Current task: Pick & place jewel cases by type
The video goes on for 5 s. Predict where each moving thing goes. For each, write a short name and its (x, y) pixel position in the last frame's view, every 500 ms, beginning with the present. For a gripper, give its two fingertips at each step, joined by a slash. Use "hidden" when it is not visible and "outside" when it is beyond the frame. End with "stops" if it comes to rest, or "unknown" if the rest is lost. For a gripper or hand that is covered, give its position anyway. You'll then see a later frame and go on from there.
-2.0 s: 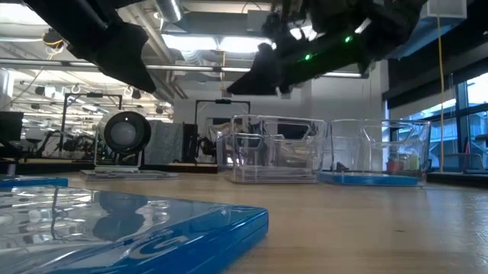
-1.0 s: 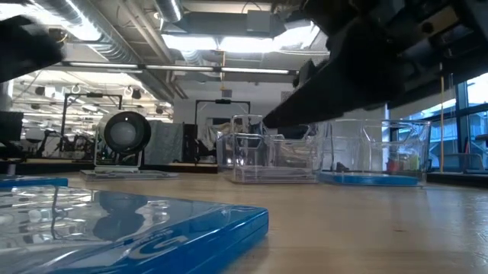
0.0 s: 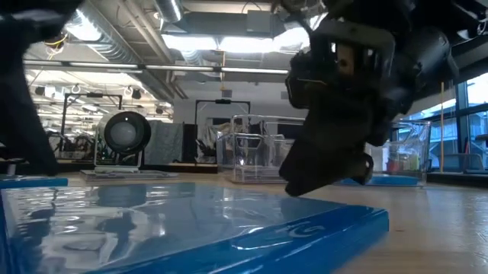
blue Blu-ray case: (177, 221) (247, 219) (286, 209) (305, 195) (317, 182) (302, 176) (282, 154) (267, 72) (322, 22) (357, 83) (352, 127)
robot's left gripper: (54, 175)/outside (138, 183)/(108, 211) (186, 194)/(171, 216) (192, 189)/(177, 210) (179, 129)/(163, 147) (150, 83)/(143, 98) (131, 69)/(126, 83) (103, 87)/(102, 100) (114, 88)/(117, 99) (126, 97)/(130, 108) (123, 101)/(126, 111)
robot's right gripper: (284, 171)/(290, 188) (281, 158)/(298, 200) (264, 145)/(280, 196) (282, 163)/(291, 199) (288, 161)/(291, 190) (255, 114)/(255, 146) (248, 102)/(247, 114) (251, 30)/(250, 36) (314, 10)/(314, 13) (348, 72)/(350, 73) (339, 120)/(341, 121)

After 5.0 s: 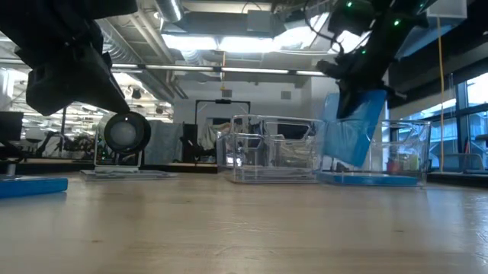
blue Blu-ray case: (352, 127) (356, 135) (359, 144) (362, 152) (370, 172) stops
blue Blu-ray case: (19, 186) (19, 186) (19, 186) (19, 186) (19, 186) (19, 186) (19, 186) (19, 186) (19, 186) (19, 186) (30, 189)
robot's left gripper: (123, 101)/(126, 111) (123, 101)/(126, 111) (122, 101)/(126, 112) (122, 102)/(125, 112) (63, 115)/(62, 128) outside outside outside outside outside outside
robot's right gripper: (339, 120)/(341, 121) (334, 131)/(340, 132) (342, 132)/(356, 134) (364, 134)/(379, 134) (376, 137)/(390, 136) (345, 118)/(357, 121) (317, 77)/(323, 89) (319, 79)/(324, 90) (320, 80)/(325, 91) (321, 81)/(325, 91) (323, 84)/(327, 94)

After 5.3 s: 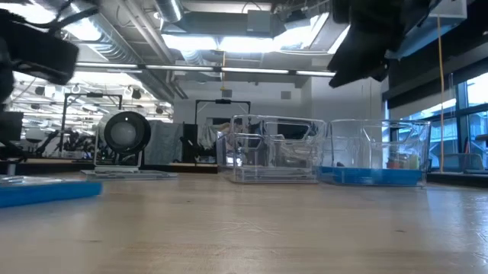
blue Blu-ray case: (37, 190) (83, 194) (130, 198) (169, 201) (177, 201) (185, 200) (202, 187) (217, 175) (214, 165) (196, 139) (205, 128)
robot's left gripper: outside (135, 192)/(124, 198) (192, 185)/(174, 195) (135, 145)/(91, 161) (104, 155)/(53, 183) (125, 173)/(82, 205) (152, 173)/(119, 203) (153, 172)/(120, 203) (156, 148)/(121, 182) (152, 70)/(119, 88) outside
robot's right gripper: (331, 68)/(333, 83) (336, 69)/(337, 90) (297, 158)/(306, 175) (268, 138)/(280, 162) (239, 164)/(255, 190) (238, 174)/(257, 198) (220, 137)/(236, 172) (229, 146)/(241, 177) (231, 147)/(237, 167) (217, 122)/(219, 135) (216, 119)/(216, 124)

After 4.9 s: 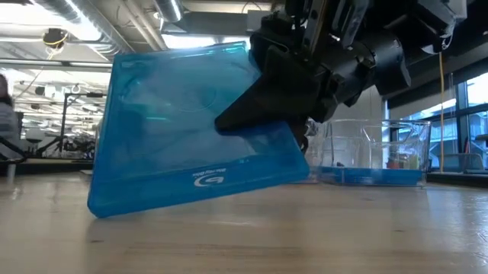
blue Blu-ray case: (194, 131) (250, 115) (307, 98) (364, 82) (360, 110) (360, 119) (361, 124) (366, 145) (371, 166) stops
robot's left gripper: outside outside outside outside (137, 34)/(134, 23) (138, 46)/(136, 34) (138, 45)/(136, 34) (138, 46)/(136, 34) (144, 51)/(145, 42) (136, 102)/(148, 106) (150, 102)/(165, 106)
robot's right gripper: (216, 121)/(217, 126) (233, 47)/(232, 52) (314, 34)/(314, 37) (370, 83)/(372, 85) (366, 109)/(369, 110) (365, 115)/(368, 117) (364, 115)/(369, 118) (364, 115)/(375, 121) (396, 123)/(408, 125) (397, 121)/(408, 124) (397, 119)/(407, 122)

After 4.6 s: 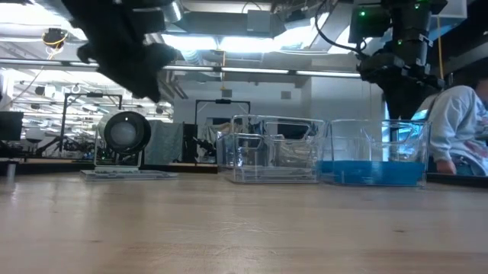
clear CD jewel case: (128, 175) (128, 175) (128, 175) (128, 175) (128, 175) (127, 175) (114, 177) (111, 181) (99, 183) (99, 183) (104, 183)
robot's left gripper: (145, 99)/(158, 103) (148, 103)/(165, 108) (142, 113)/(168, 118) (126, 145)/(152, 153) (136, 156)/(161, 163) (124, 168)/(149, 178) (136, 174)/(163, 182) (155, 183)/(187, 186) (166, 113)/(193, 112) (43, 98)/(47, 111) (8, 139)/(30, 154)
robot's right gripper: (396, 121)/(407, 124) (394, 118)/(403, 121) (352, 75)/(359, 81) (359, 94)/(363, 102) (370, 108)/(373, 115) (378, 104)/(379, 112) (377, 102)/(377, 111) (375, 100)/(376, 109) (374, 99)/(375, 108) (373, 99)/(374, 107) (369, 96)/(371, 105)

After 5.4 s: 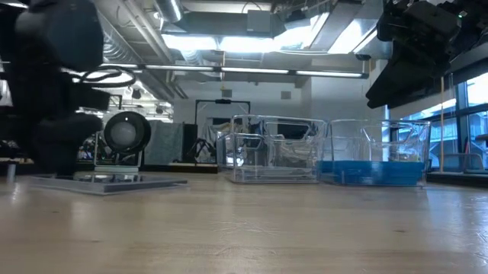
clear CD jewel case: (108, 183) (152, 187) (188, 190) (223, 192) (238, 194) (239, 194) (240, 195) (240, 195) (243, 195) (254, 195) (258, 196)
robot's left gripper: (48, 176)/(67, 185) (90, 190)/(102, 194) (124, 181)/(136, 187) (171, 196)/(177, 202) (179, 184)/(178, 186) (184, 182)/(185, 186) (173, 161)/(166, 167) (156, 170)/(140, 176) (165, 200)/(146, 214) (187, 194)/(177, 201) (187, 192)/(176, 198)
robot's right gripper: (369, 96)/(371, 105) (362, 96)/(364, 104) (321, 115)/(319, 123) (315, 172)/(314, 173) (343, 195)/(328, 190) (329, 195)/(319, 190) (333, 193)/(320, 190) (327, 190)/(316, 188) (327, 190)/(316, 187) (330, 192)/(319, 189) (330, 191)/(318, 189)

